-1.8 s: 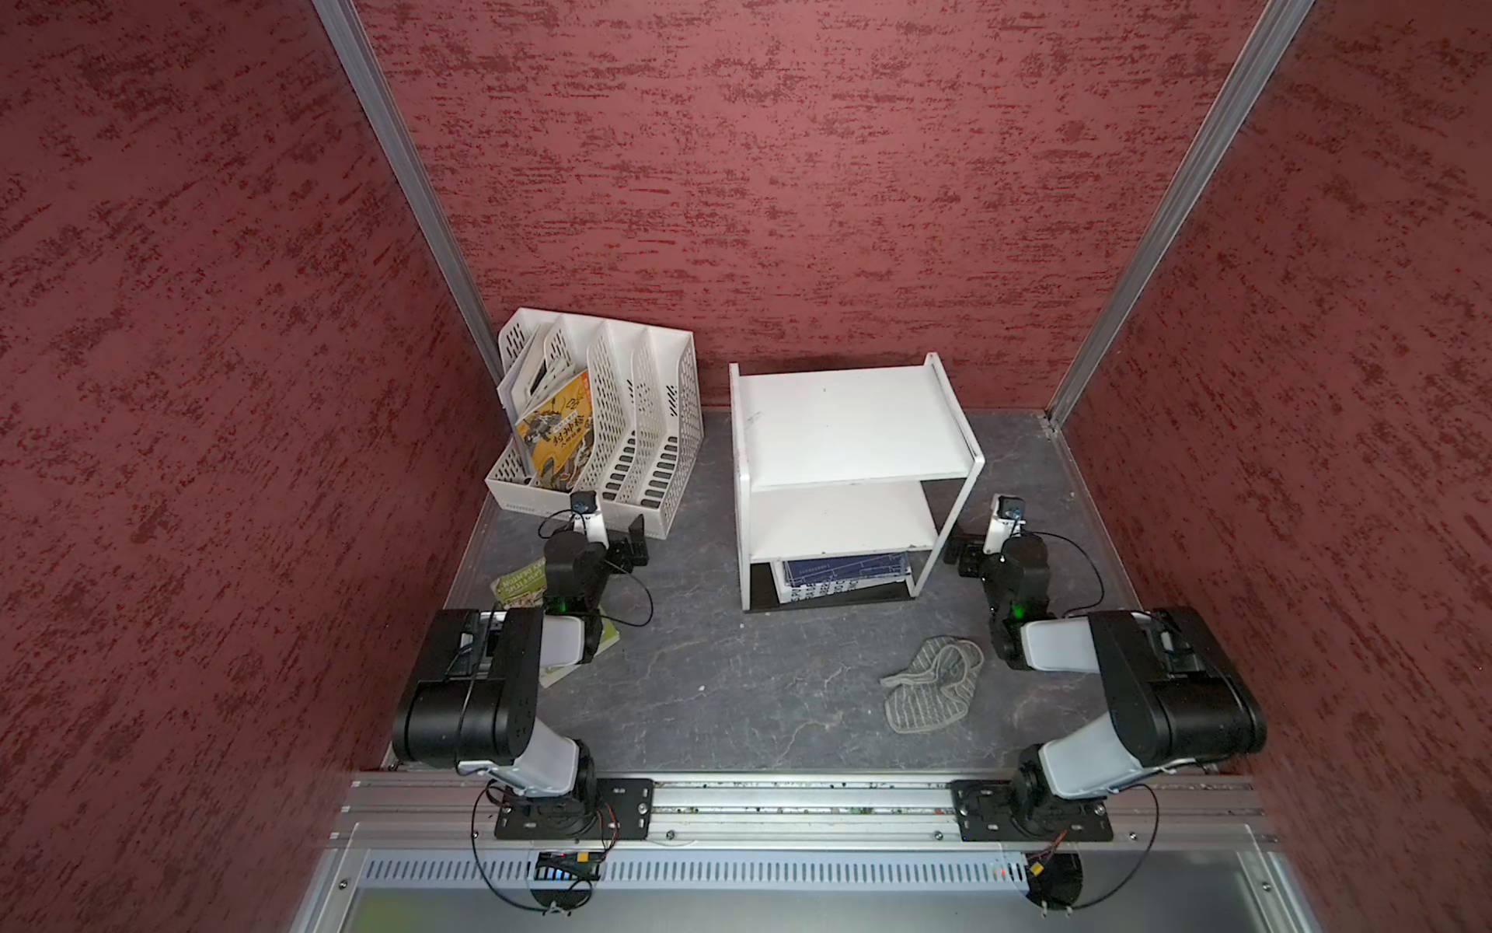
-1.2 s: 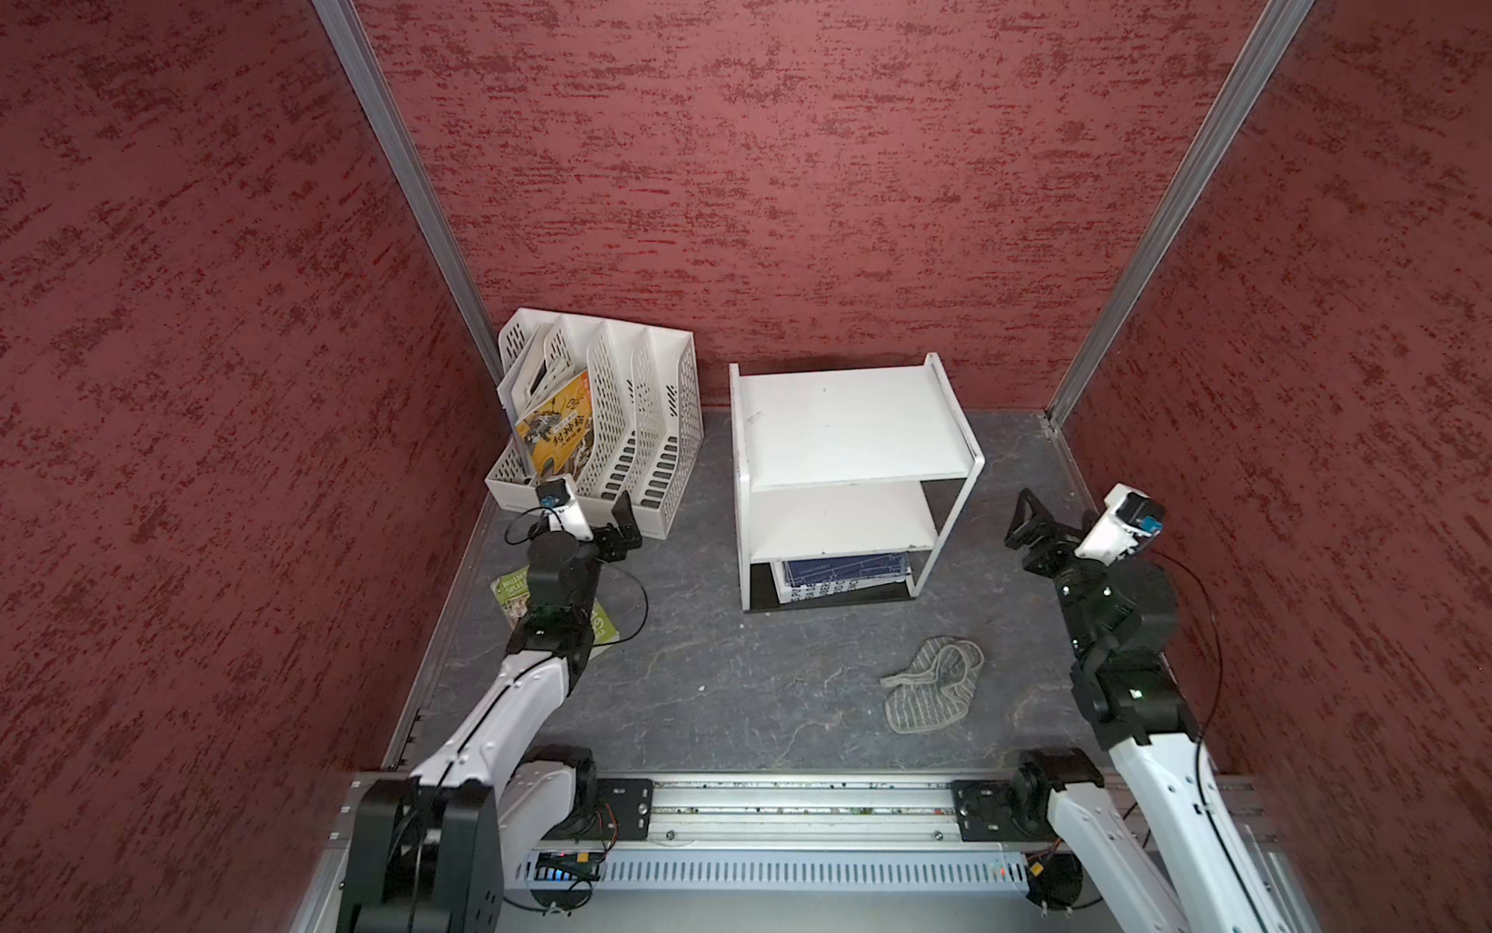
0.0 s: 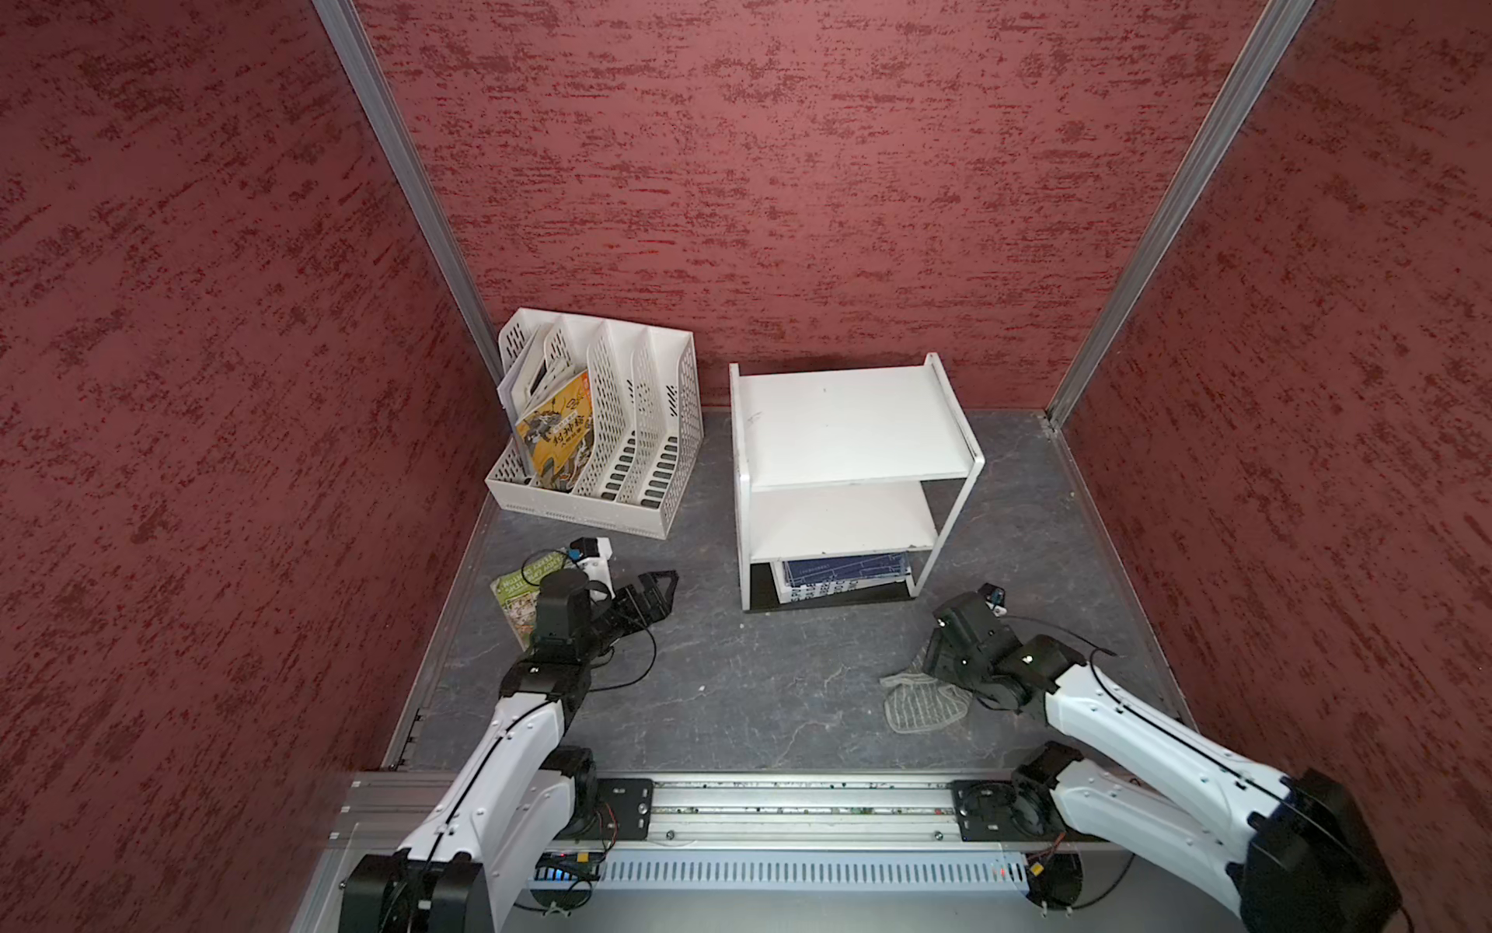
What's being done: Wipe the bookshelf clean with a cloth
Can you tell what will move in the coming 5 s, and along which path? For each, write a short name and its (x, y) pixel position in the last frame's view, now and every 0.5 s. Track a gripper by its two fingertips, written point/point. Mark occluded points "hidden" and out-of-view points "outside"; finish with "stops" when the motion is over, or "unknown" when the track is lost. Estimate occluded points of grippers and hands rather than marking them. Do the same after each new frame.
grey striped cloth: (932, 686) (927, 677) (945, 651) (952, 618) (923, 598) (899, 600) (892, 610) (902, 593) (916, 591) (961, 528) hidden
robot's left gripper: (635, 591)/(676, 576) (678, 569)/(721, 578) (726, 537)/(772, 558) (713, 508)/(739, 517) (723, 503)/(746, 512) (735, 509)/(749, 515) (715, 504)/(744, 517) (700, 516)/(734, 530) (696, 523)/(729, 538) (705, 517)/(737, 532) (711, 519)/(738, 533)
robot's right gripper: (929, 652)/(973, 669) (934, 655)/(940, 657) (984, 612)/(988, 614) (986, 596)/(989, 598) (940, 560)/(942, 561) (911, 580)/(914, 582) (907, 574)/(909, 575) (914, 560)/(917, 561) (903, 583)/(906, 585) (983, 492)/(987, 493) (955, 458)/(958, 459)

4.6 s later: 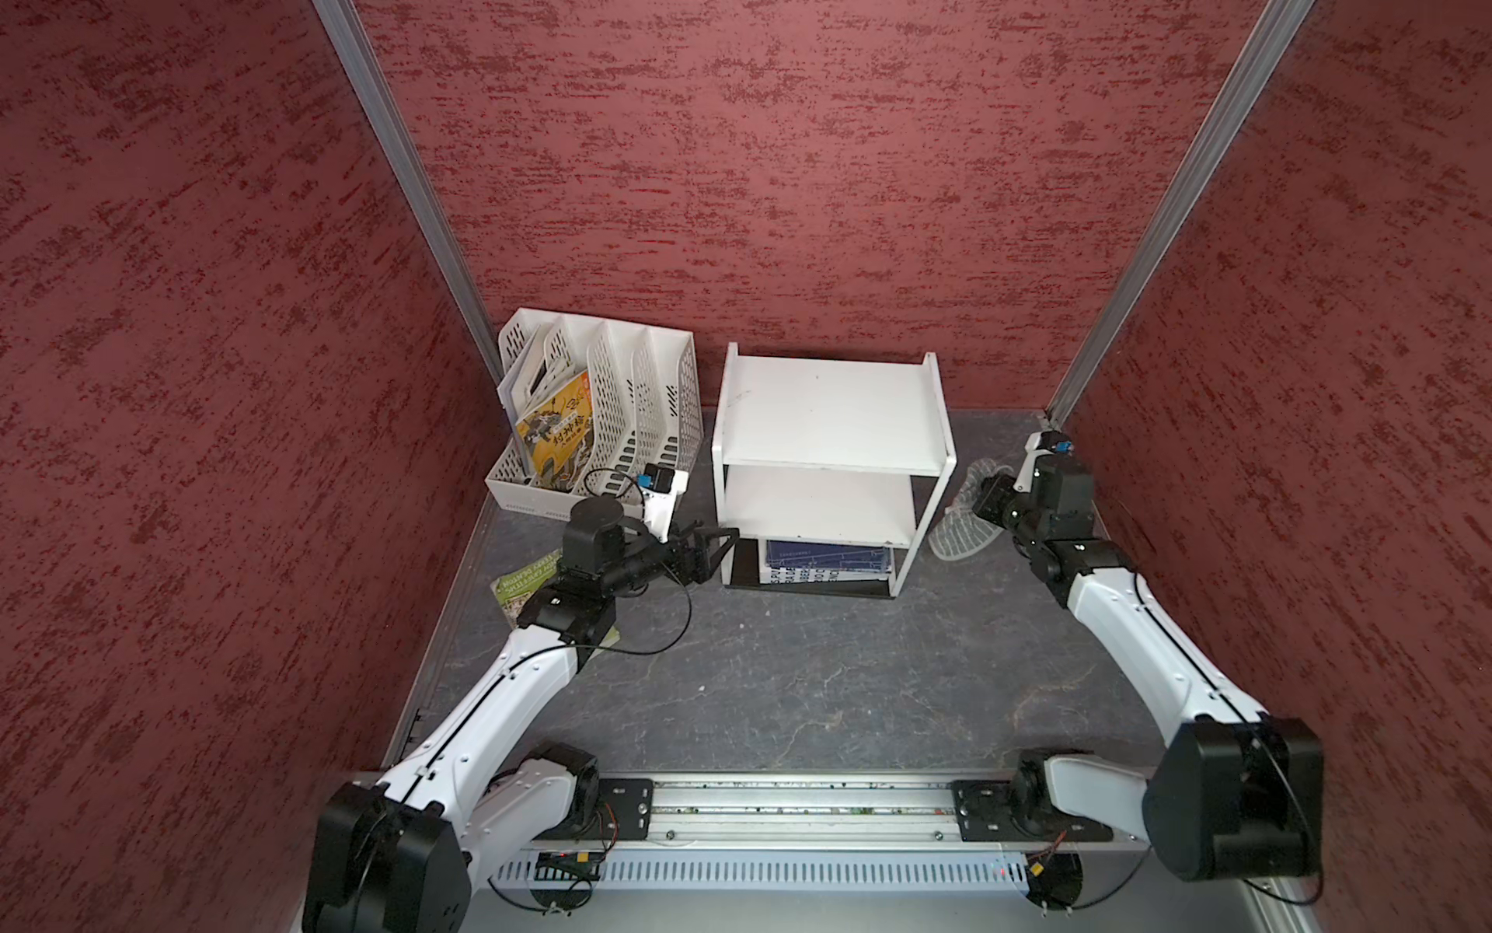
grey striped cloth: (967, 513) hidden hidden hidden hidden hidden hidden hidden (986, 582) (932, 631) (880, 651)
robot's left gripper: (706, 518)/(737, 533) (712, 519)/(738, 533) (717, 521)/(740, 532) (719, 522)/(740, 533) (722, 522)/(743, 533) (739, 525)/(760, 539) (719, 515)/(757, 537) (671, 543)/(716, 549) (683, 611)/(718, 609) (745, 653)/(775, 664) (813, 653)/(841, 674)
robot's right gripper: (987, 482)/(990, 483) (946, 448)/(948, 449) (908, 422)/(910, 423) (892, 465)/(894, 467) (902, 434)/(904, 436) (891, 470)/(892, 472) (918, 477)/(920, 479) (997, 503)/(1000, 505) (1002, 553)/(1006, 555) (945, 605)/(948, 606) (864, 631)/(865, 631)

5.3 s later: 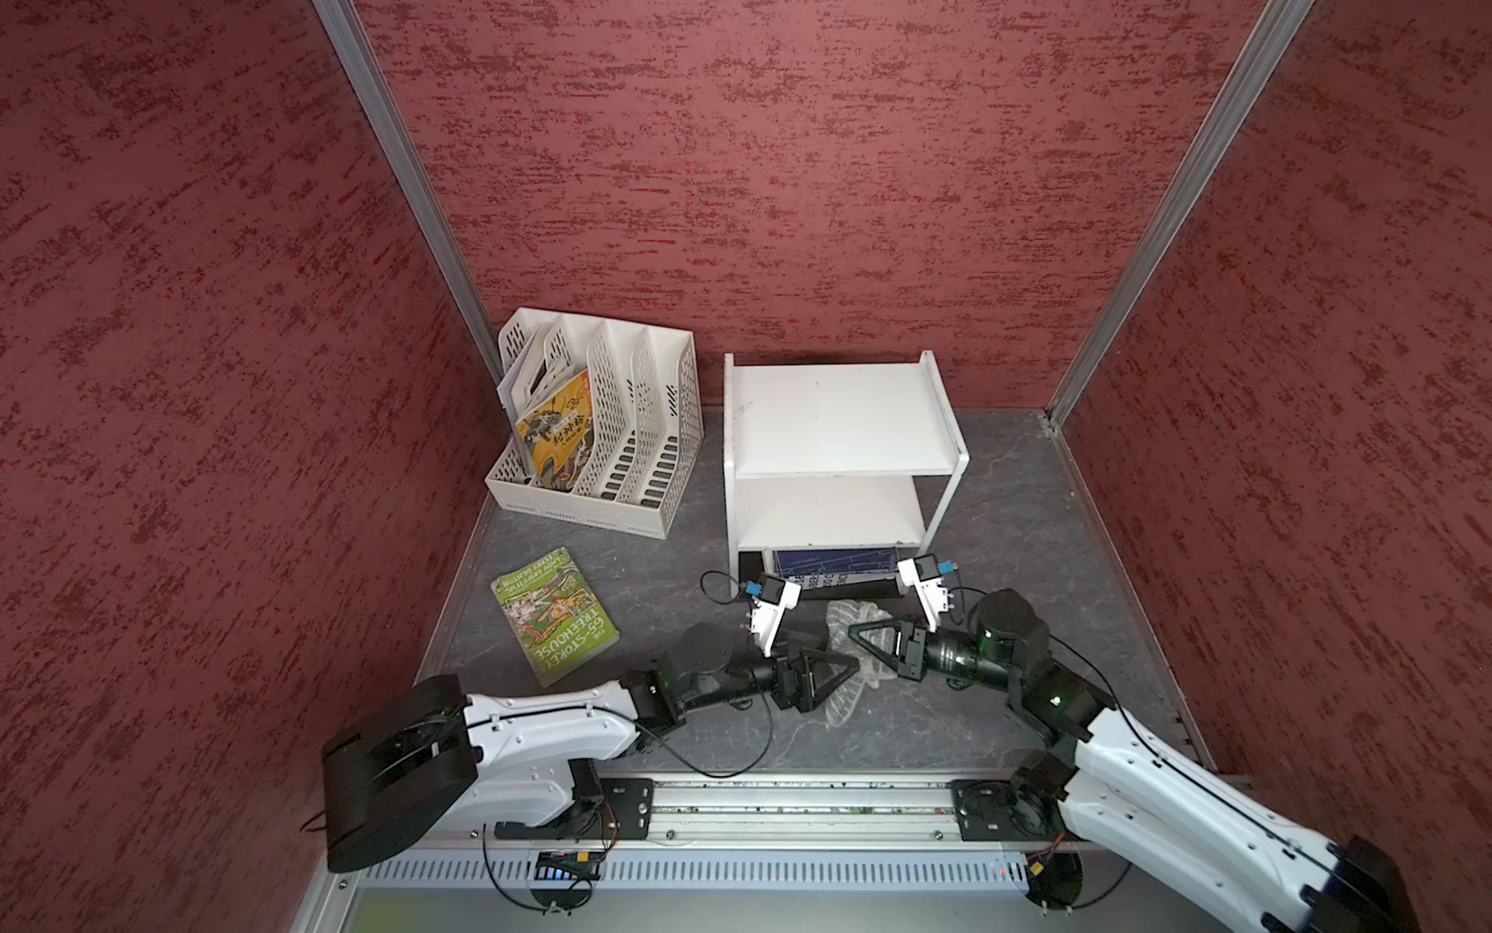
grey striped cloth: (856, 653) (851, 651) (813, 633) (759, 613) (676, 587) (688, 573) (699, 570) (711, 575) (719, 585) stops
robot's left gripper: (832, 646)/(858, 666) (839, 641)/(857, 658) (829, 642)/(832, 644) (736, 610)/(737, 611) (662, 598)/(664, 598) (675, 573)/(676, 573) (691, 568)/(692, 567) (709, 573)/(710, 573) (725, 583)/(727, 583) (721, 582)/(722, 582) (707, 556)/(709, 556)
robot's right gripper: (848, 634)/(849, 634) (842, 636)/(843, 635) (834, 633)/(835, 632) (883, 618)/(900, 610) (932, 580)/(963, 580) (915, 542)/(939, 542) (901, 534)/(919, 533) stops

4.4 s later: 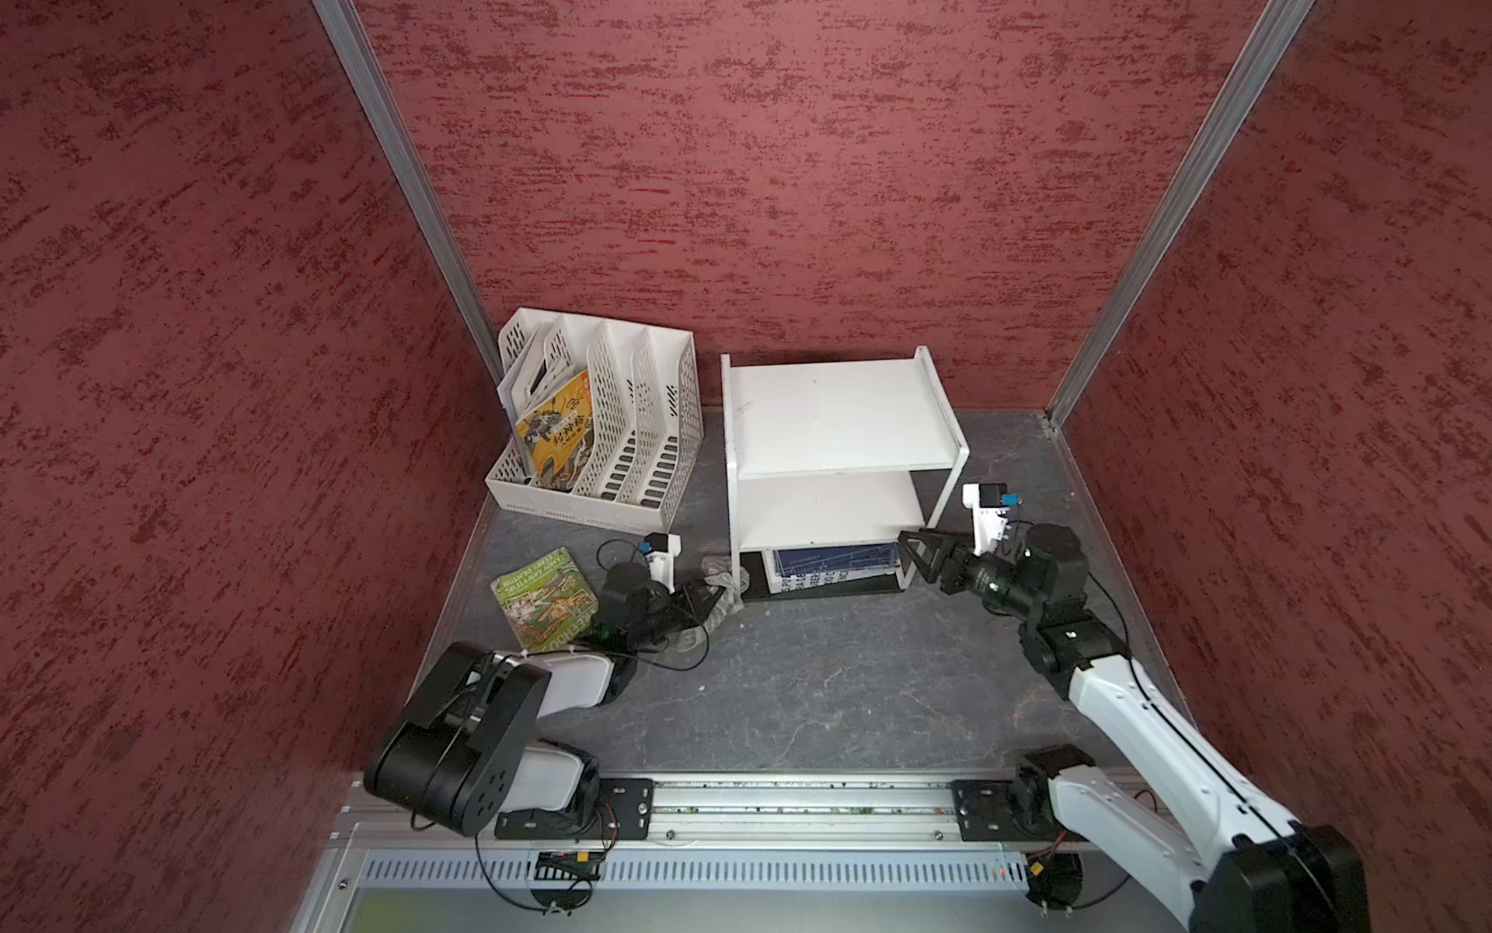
grey striped cloth: (720, 595) (717, 593) (714, 590) (699, 578) (681, 511) (686, 479) (691, 485) (700, 504) (704, 525) stops
robot's left gripper: (723, 586)/(724, 585) (707, 554)/(709, 553) (720, 577)/(721, 577) (704, 565)/(706, 565) (684, 499)/(686, 499) (698, 465)/(699, 464) (718, 449)/(720, 448) (727, 501)/(729, 500) (725, 476)/(726, 475) (727, 480)/(729, 480) (728, 501)/(729, 500)
robot's right gripper: (901, 534)/(919, 532) (905, 537)/(925, 536) (907, 539)/(927, 538) (917, 542)/(943, 543) (918, 544)/(954, 550) (918, 550)/(953, 555) (924, 556)/(958, 560) stops

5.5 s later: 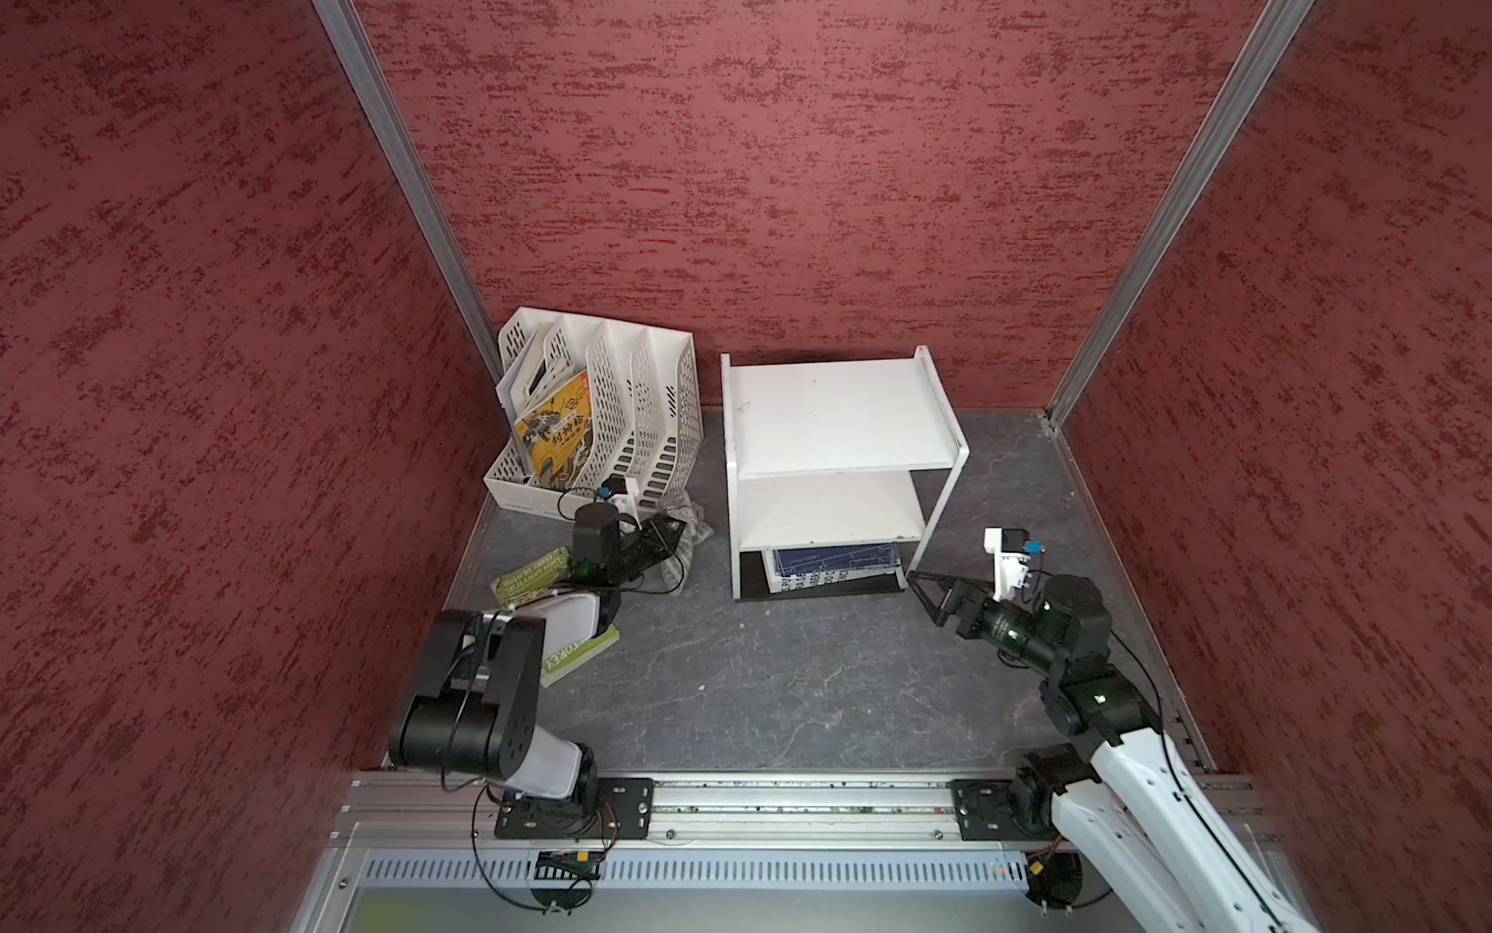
grey striped cloth: (678, 534) (664, 560) (711, 606) (751, 606) (779, 588) (775, 560) (757, 536) (765, 522) (768, 507) (767, 501) hidden
robot's left gripper: (684, 521)/(685, 521) (660, 557)/(661, 556) (704, 604)/(705, 604) (747, 613)/(748, 613) (748, 599)/(751, 602) (687, 510)/(711, 513) (711, 453)/(743, 451) (705, 442)/(741, 440) (730, 418)/(761, 419) stops
robot's right gripper: (907, 577)/(934, 581) (843, 616)/(860, 605) (787, 628)/(795, 611) (760, 611)/(763, 593) (768, 595)/(769, 594) (779, 559)/(782, 557) (762, 537)/(765, 535) (775, 517)/(778, 515) (782, 501)/(785, 500) (767, 483)/(769, 482) (765, 460)/(768, 459)

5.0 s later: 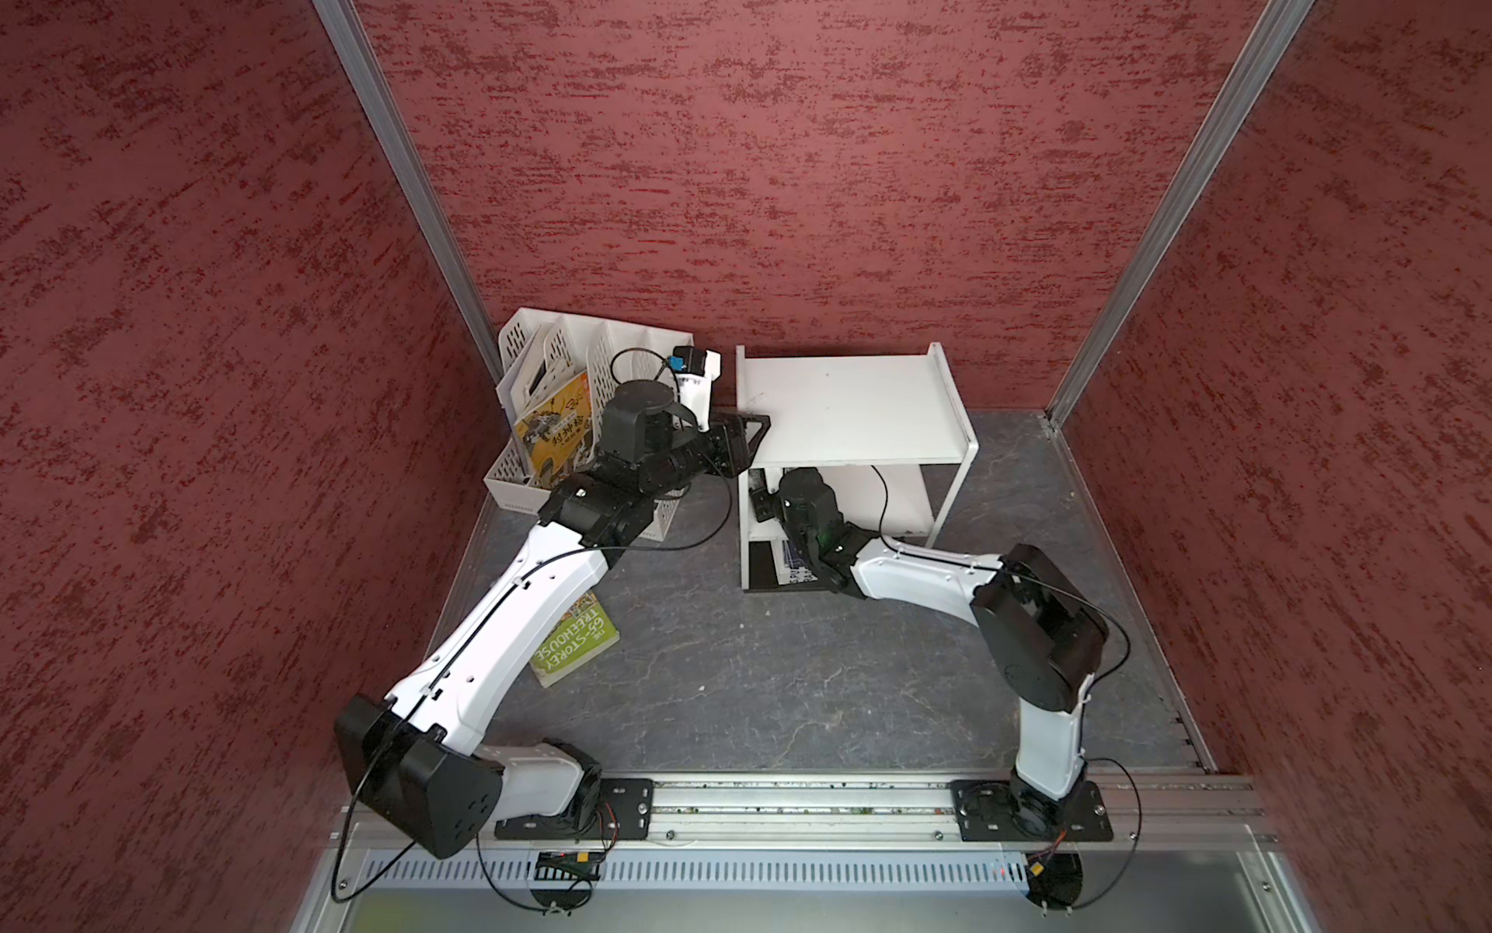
grey striped cloth: hidden hidden hidden hidden (849, 483) (783, 490) (853, 488) (874, 493) (831, 514) (882, 561) (981, 557)
robot's right gripper: (765, 460)/(768, 459) (783, 456)/(786, 456) (849, 449)/(852, 449) (891, 449)/(894, 450) (869, 472)/(873, 472) (783, 484)/(786, 484) (860, 484)/(864, 484) (892, 492)/(895, 493) (811, 509)/(814, 508) (894, 568)/(897, 567) (978, 548)/(981, 549)

